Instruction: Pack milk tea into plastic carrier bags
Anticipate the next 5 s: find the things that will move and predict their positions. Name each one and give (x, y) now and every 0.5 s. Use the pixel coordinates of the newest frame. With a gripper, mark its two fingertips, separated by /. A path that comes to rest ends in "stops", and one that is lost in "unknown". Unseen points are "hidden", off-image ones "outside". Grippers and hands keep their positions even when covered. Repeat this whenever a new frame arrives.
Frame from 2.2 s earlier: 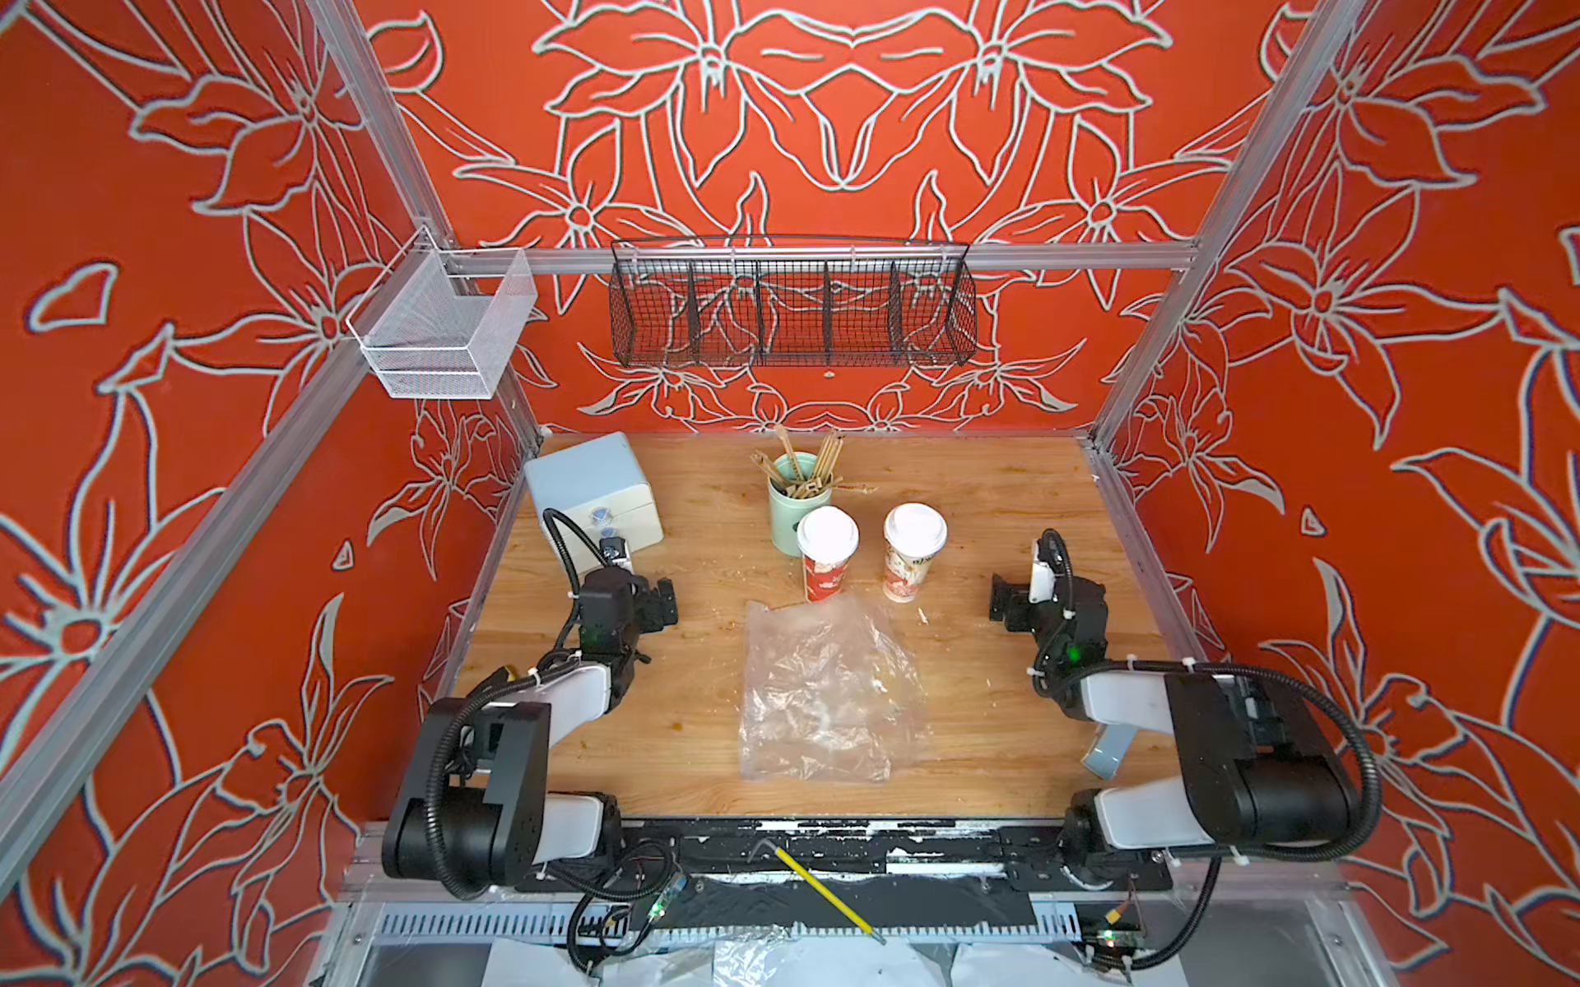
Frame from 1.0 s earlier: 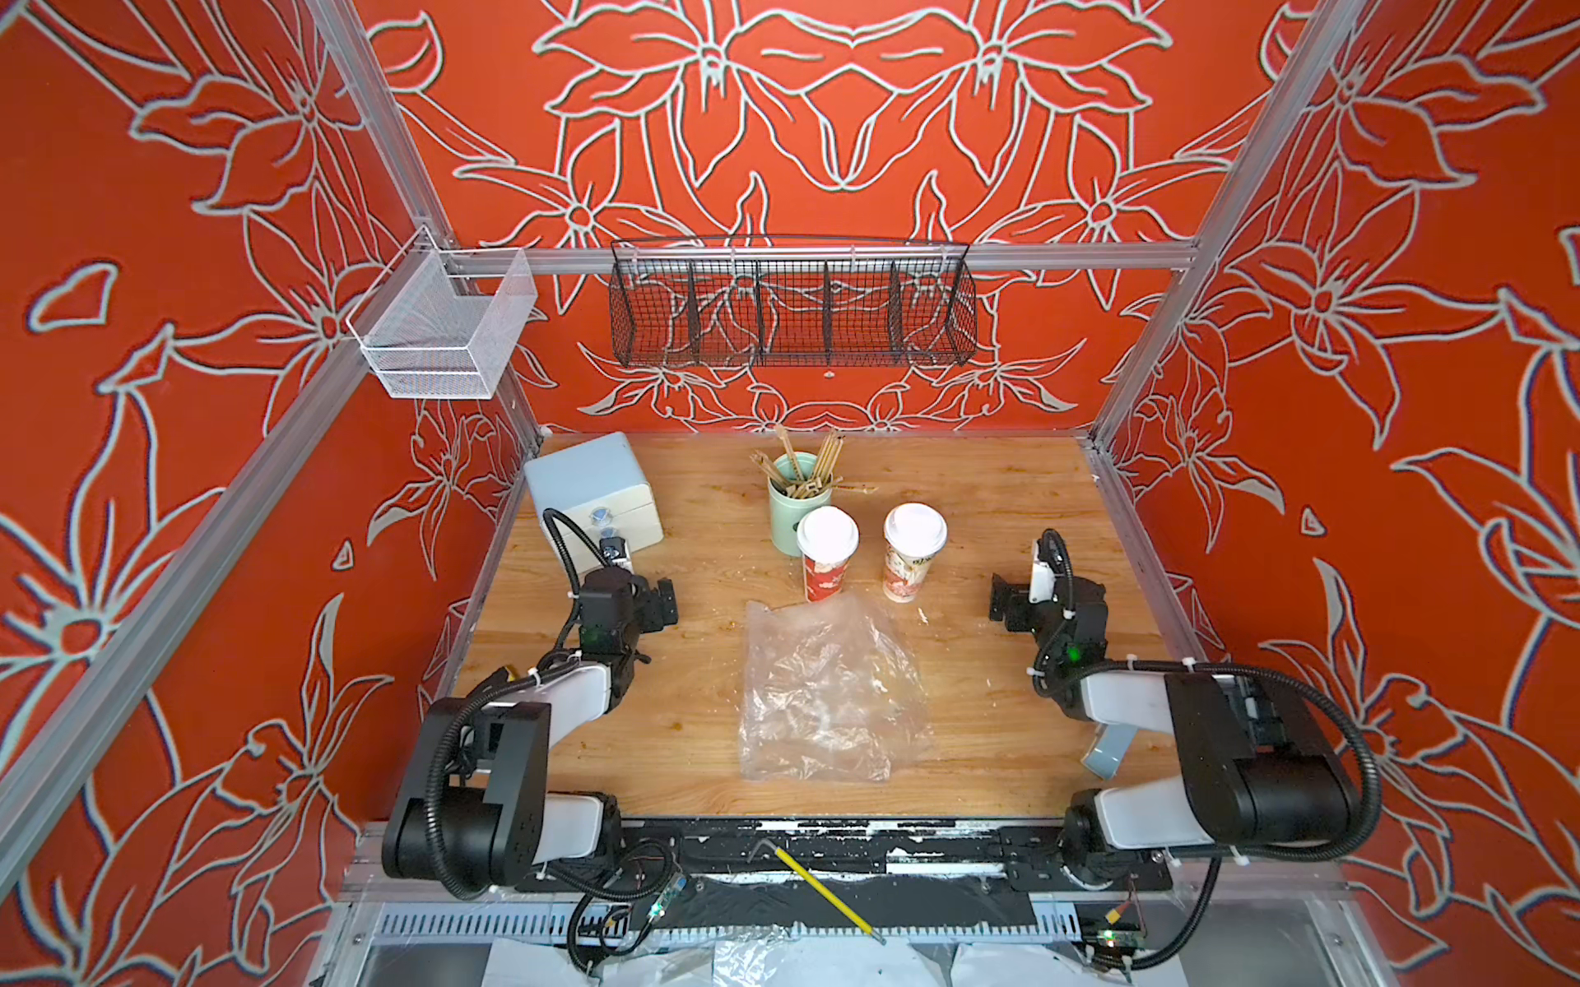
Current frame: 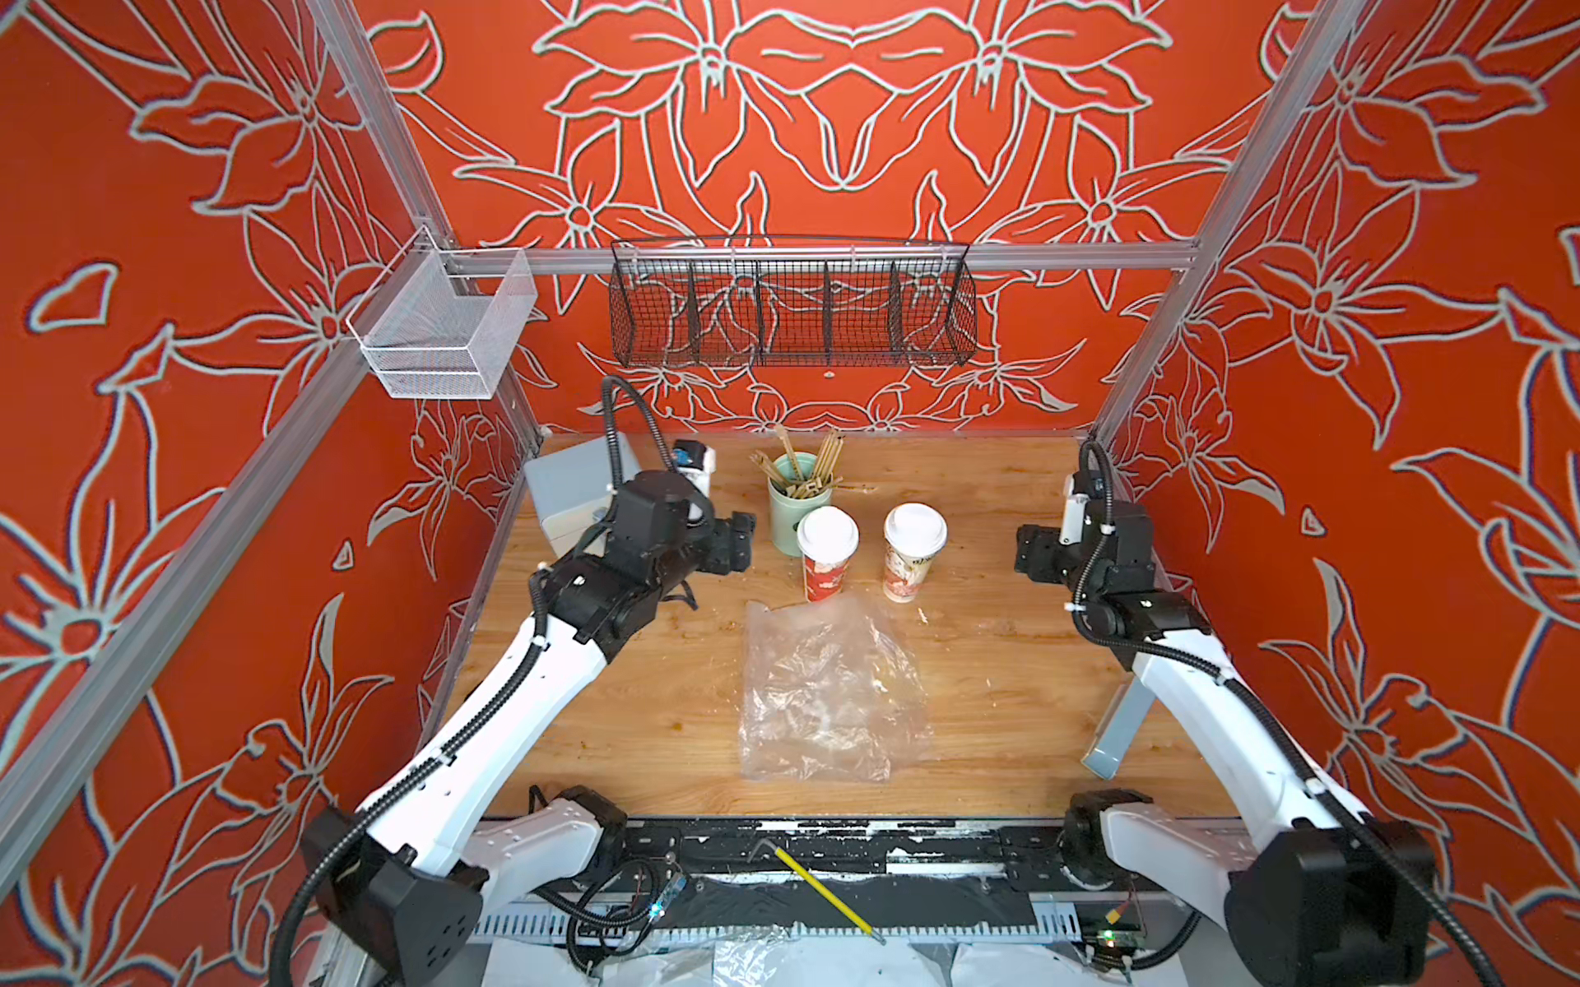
left gripper: (748, 563)/(750, 521) (840, 646)/(862, 628) (894, 696)/(924, 692) (902, 704)/(926, 701) (907, 706)/(920, 703) (907, 707)/(914, 705) (893, 703)/(899, 701) (877, 697)/(883, 696) (867, 693)/(872, 693) stops
right gripper: (1017, 568)/(1020, 531) (1032, 572)/(1040, 534) (1049, 579)/(1063, 539) (1065, 585)/(1082, 545) (1066, 585)/(1084, 546) (1066, 587)/(1086, 548) (1060, 589)/(1071, 552) (1053, 591)/(1054, 557) (1022, 609)/(1018, 582) (963, 646)/(962, 630) (925, 662)/(925, 652)

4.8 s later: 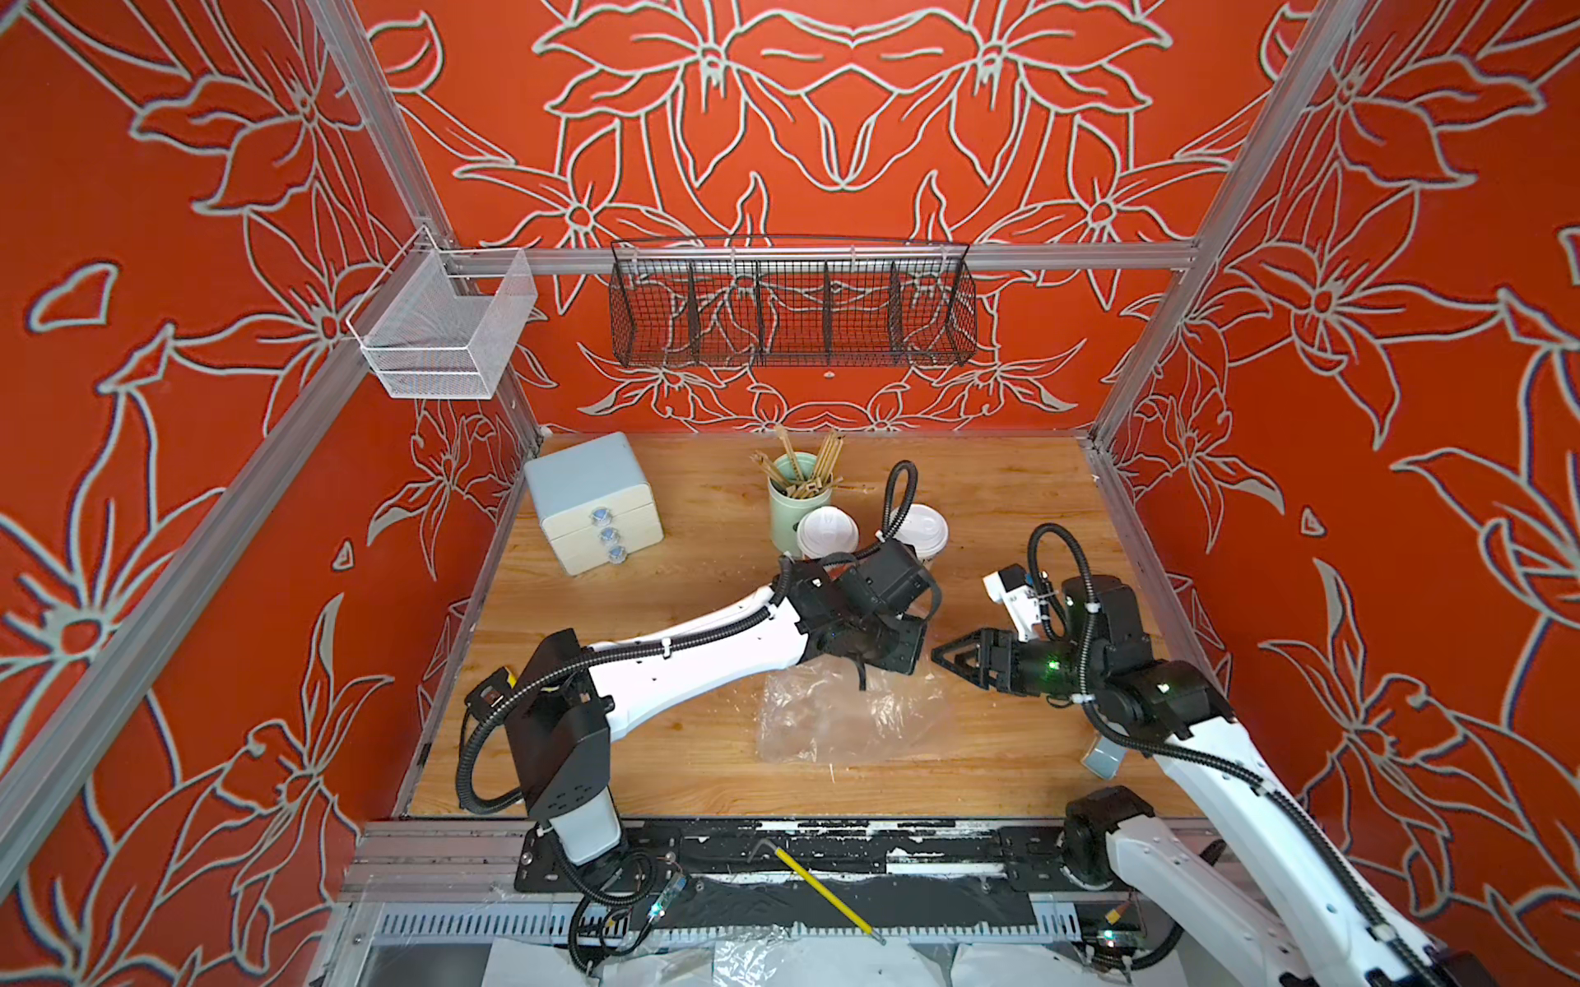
left gripper: (862, 691)/(866, 691) (859, 685)/(864, 685) (857, 683)/(862, 683) (864, 680)/(870, 680) (883, 677)/(890, 677) (908, 690)/(919, 690) (923, 689)/(938, 689) (926, 692)/(941, 692) (924, 692)/(934, 692) (914, 686)/(922, 686) (846, 661)/(853, 658)
right gripper: (933, 659)/(933, 649) (917, 668)/(917, 658) (911, 683)/(911, 673) (925, 685)/(925, 672) (958, 696)/(958, 673) (1009, 683)/(1013, 652) (1020, 679)/(1024, 646) (1022, 679)/(1026, 646) (1019, 677)/(1024, 645) (1013, 674)/(1015, 642) (977, 621)/(971, 591)

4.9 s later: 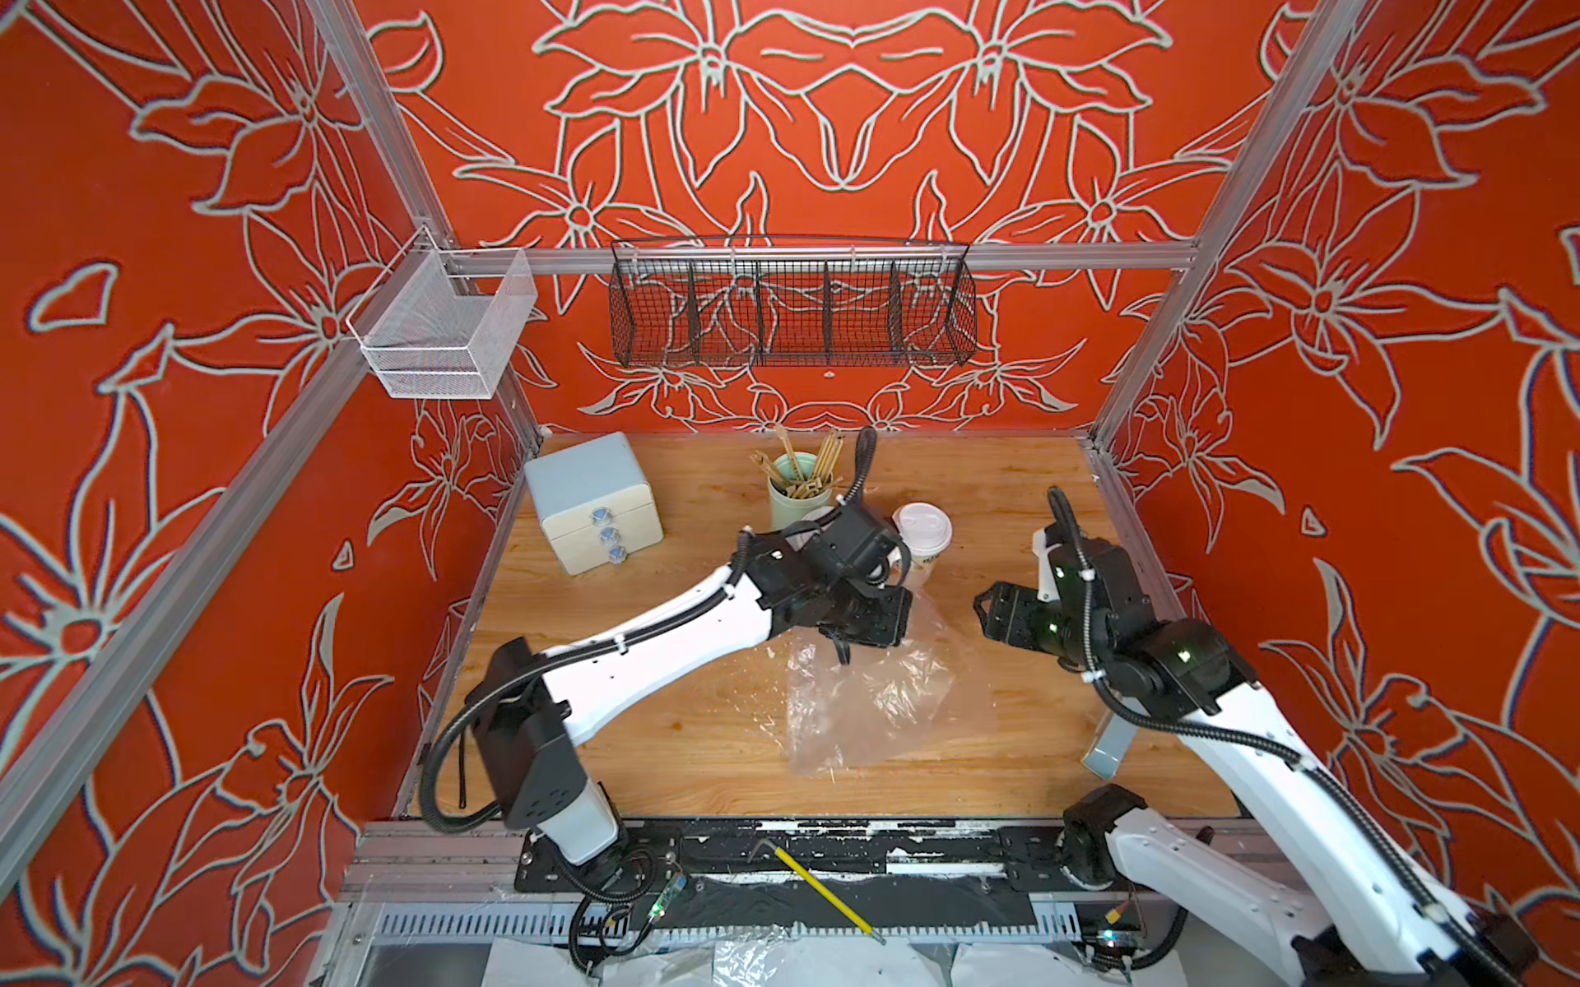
clear plastic carrier bag: (876, 683) (894, 659) (862, 651) (869, 666) (878, 671) (869, 674) stops
cream patterned milk tea cup: (916, 553) (916, 553) (916, 553) (916, 553) (916, 553) (916, 553) (916, 553) (916, 553) (916, 552) (922, 534) (935, 507)
left gripper: (842, 664)/(849, 661) (876, 644)/(879, 637) (876, 627)/(879, 619) (872, 649)/(874, 642) (869, 654)/(872, 647) (869, 657)/(871, 649) (864, 658)/(866, 651) (862, 653)/(865, 646) stops
right gripper: (983, 629)/(978, 600) (938, 568)/(928, 533) (911, 538)/(901, 506) (896, 533)/(936, 516) (896, 538)/(946, 523) (896, 538)/(948, 526) (894, 538)/(948, 526) (895, 538)/(948, 527) (899, 536)/(951, 526) (907, 513)/(955, 501) (942, 500)/(944, 464)

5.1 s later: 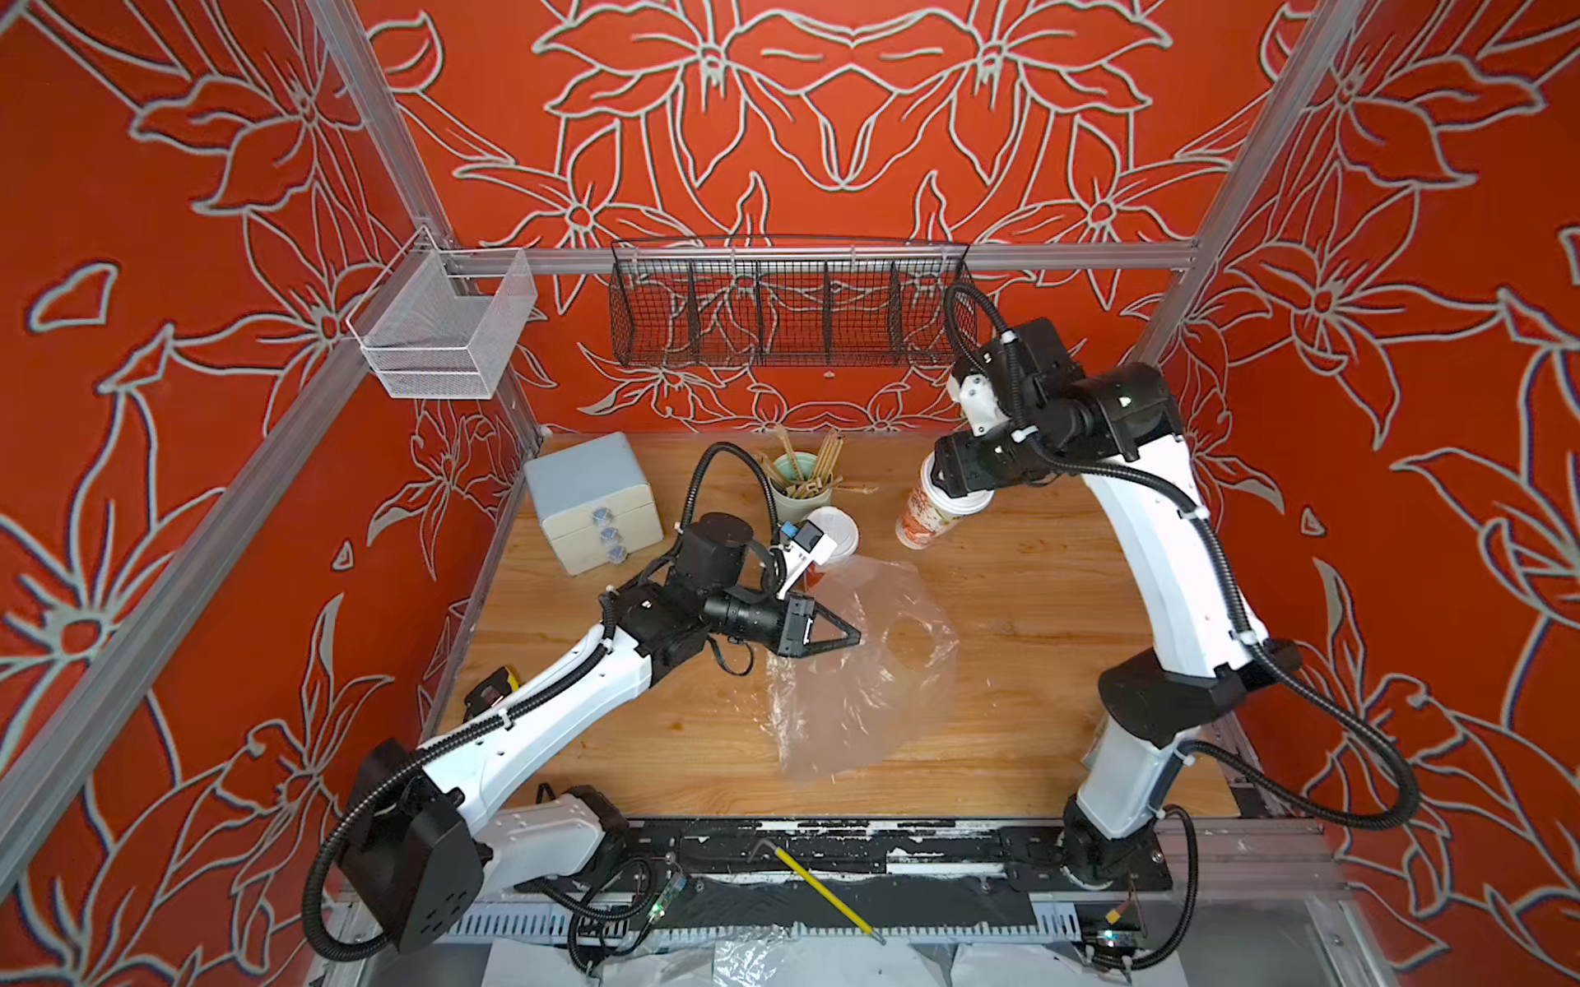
clear plastic carrier bag: (862, 664) (866, 659) (875, 653) (883, 652) (875, 656) (864, 664) (857, 676) (851, 688) (853, 710) (872, 698) (893, 700)
cream patterned milk tea cup: (938, 501) (938, 498) (936, 517) (929, 547) (904, 567) (881, 587) (862, 604) (842, 622) (831, 652) (857, 637) (885, 641)
left gripper: (859, 644)/(862, 637) (866, 634)/(869, 627) (874, 619)/(877, 612) (881, 605)/(884, 598) (880, 608)/(883, 601) (879, 611)/(881, 603) (879, 613)/(881, 606) (879, 616)/(881, 609) (879, 627)/(881, 620) (896, 622)/(899, 614) (898, 637)/(901, 630)
right gripper: (951, 498)/(941, 456) (973, 503)/(955, 461) (974, 520)/(960, 477) (963, 542)/(949, 504) (930, 556)/(919, 526) (908, 569)/(900, 542) (894, 578)/(885, 552) (880, 587)/(870, 562) (868, 598)/(856, 573) (889, 592)/(876, 568) (902, 618)/(890, 587)

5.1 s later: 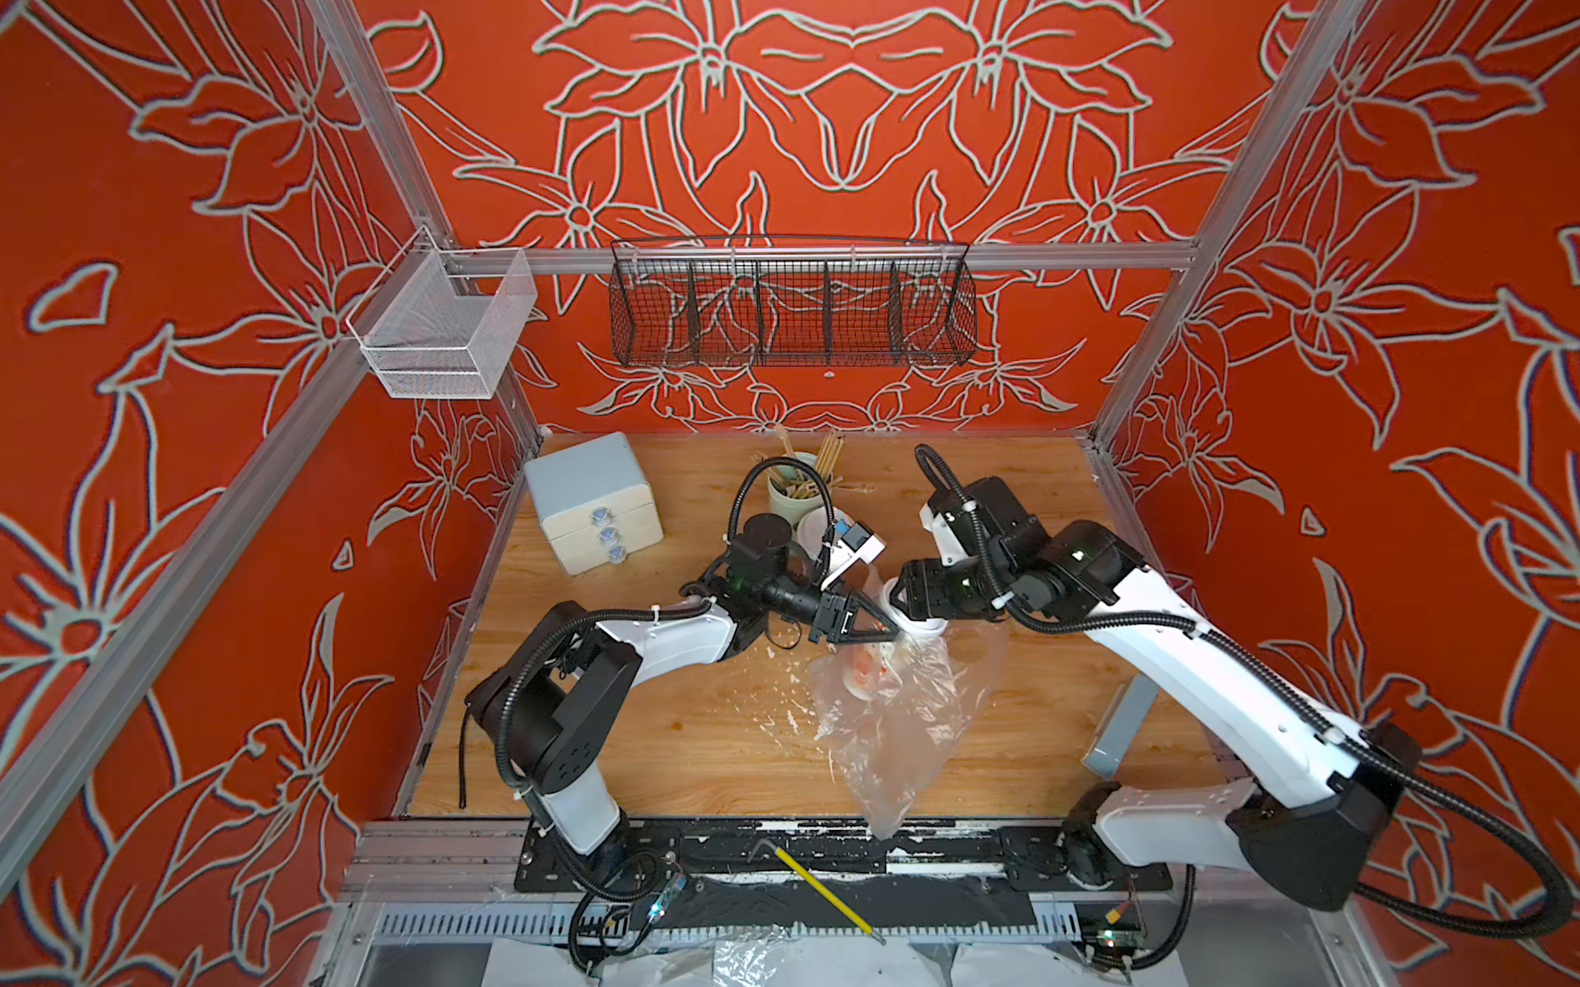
clear plastic carrier bag: (896, 701) (879, 705) (857, 716) (849, 721) (860, 733) (873, 732) (887, 725) (912, 717) (878, 722) (844, 728) (839, 731)
cream patterned milk tea cup: (889, 642) (882, 650) (856, 654) (841, 664) (839, 690) (839, 704) (856, 698) (891, 697) (879, 703) (866, 708) (858, 713)
left gripper: (899, 639)/(901, 632) (894, 652)/(897, 645) (892, 647)/(894, 640) (888, 634)/(891, 627) (887, 624)/(889, 616) (893, 613)/(896, 606) (901, 612)/(904, 605) (897, 625)/(900, 618) (880, 642)/(882, 635) (862, 659)/(864, 651) (853, 670)/(856, 663)
right gripper: (904, 622)/(891, 590) (904, 639)/(889, 605) (895, 633)/(880, 598) (892, 624)/(878, 596) (895, 647)/(883, 613) (883, 656)/(873, 624) (893, 657)/(884, 623) (904, 676)/(898, 634) (883, 698)/(871, 656) (862, 721)/(844, 679) (866, 727)/(844, 682)

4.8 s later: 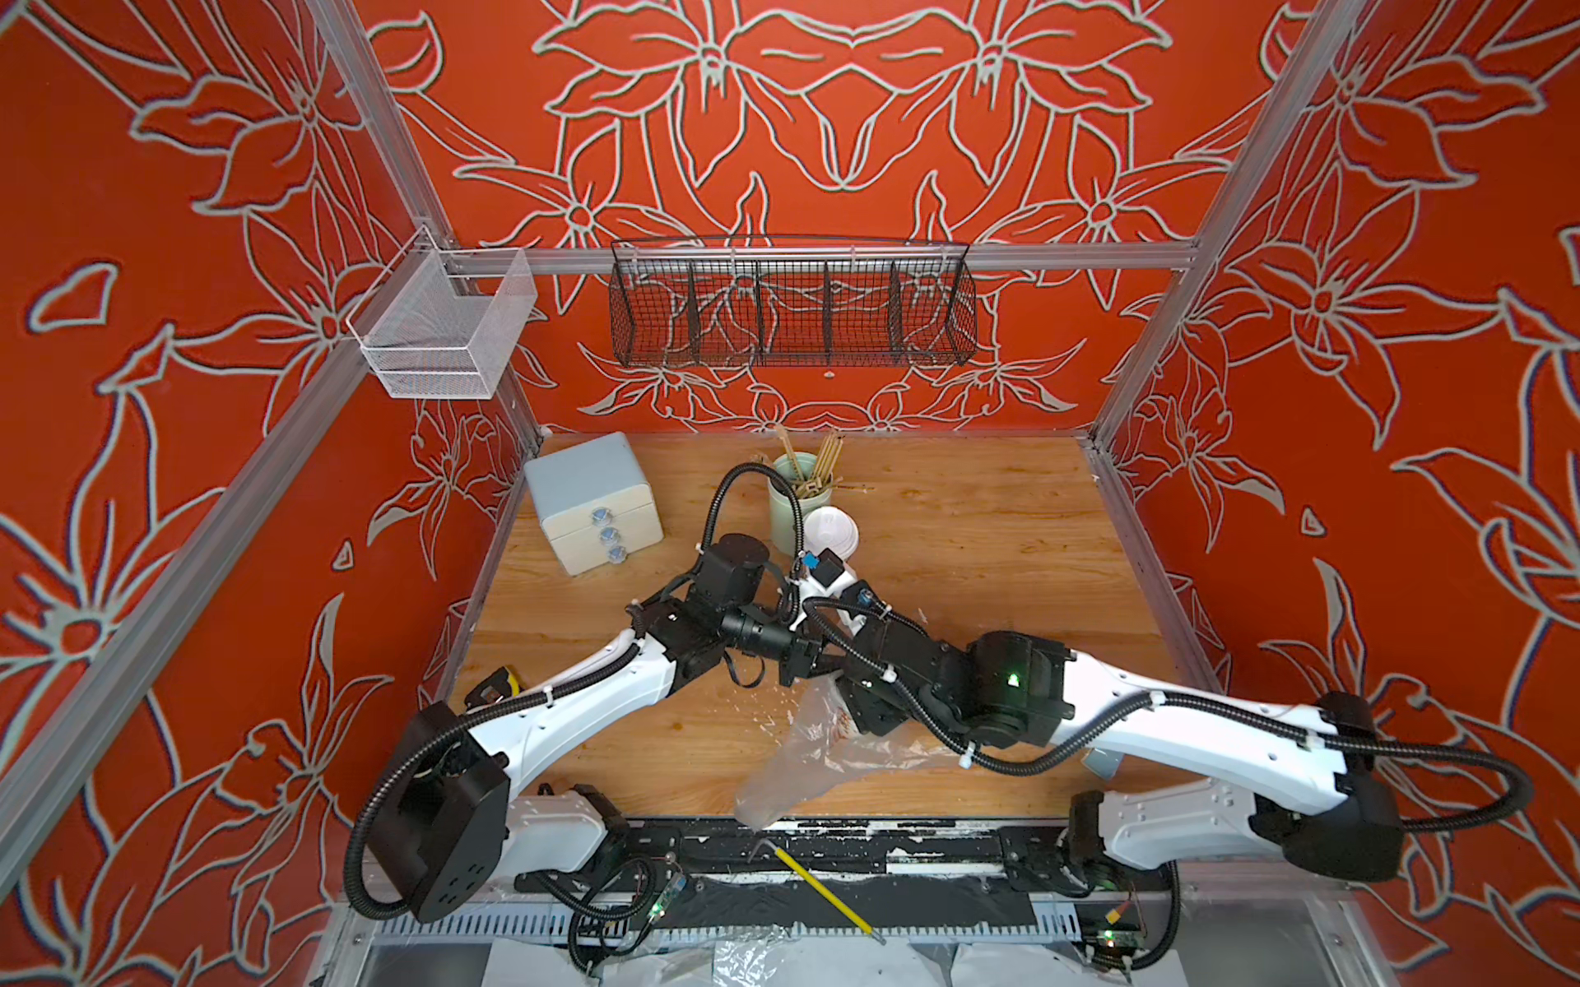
left gripper: (854, 666)/(857, 659) (852, 676)/(854, 669) (852, 674)/(854, 666) (836, 675)/(837, 668) (824, 673)/(824, 666) (820, 669)/(820, 661) stops
right gripper: (859, 728)/(837, 683) (876, 725)/(854, 679) (894, 708)/(869, 656) (875, 646)/(855, 599) (847, 573)/(833, 532) (817, 548)/(842, 521) (807, 545)/(854, 528) (805, 545)/(854, 530) (805, 545)/(854, 531) (809, 537)/(858, 523) (834, 522)/(864, 493)

